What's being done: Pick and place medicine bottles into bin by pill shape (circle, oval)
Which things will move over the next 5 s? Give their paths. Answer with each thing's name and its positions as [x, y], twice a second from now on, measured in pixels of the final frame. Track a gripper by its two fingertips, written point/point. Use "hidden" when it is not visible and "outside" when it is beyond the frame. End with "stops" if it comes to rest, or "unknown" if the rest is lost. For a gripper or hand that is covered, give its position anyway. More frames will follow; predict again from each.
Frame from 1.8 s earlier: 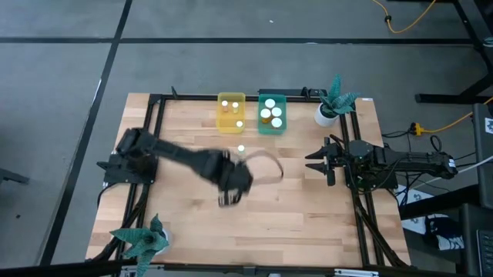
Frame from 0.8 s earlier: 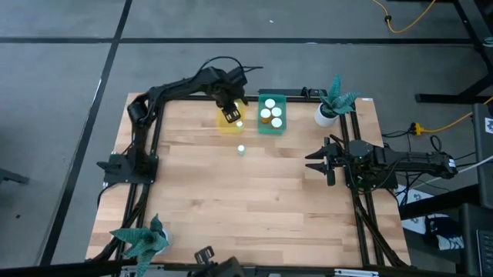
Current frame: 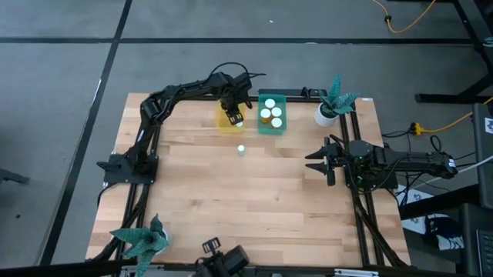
robot's left gripper: [232, 110]/[233, 114] [232, 111]/[234, 115] [232, 110]/[235, 115] [234, 110]/[237, 115] [229, 136]/[230, 143] [231, 145]/[231, 151] [238, 146]/[239, 152] [245, 144]/[246, 150] [248, 143]/[248, 150] [247, 144]/[247, 149] [234, 118]/[235, 123]

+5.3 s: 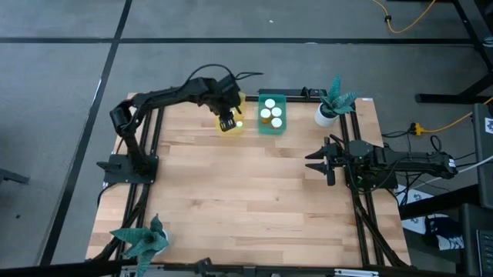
robot's left gripper: [230, 113]/[231, 118] [226, 118]/[228, 123] [223, 118]/[225, 123] [223, 118]/[225, 123] [227, 113]/[229, 118] [226, 124]/[228, 130] [211, 127]/[214, 133] [204, 133]/[206, 138] [201, 137]/[203, 143] stops

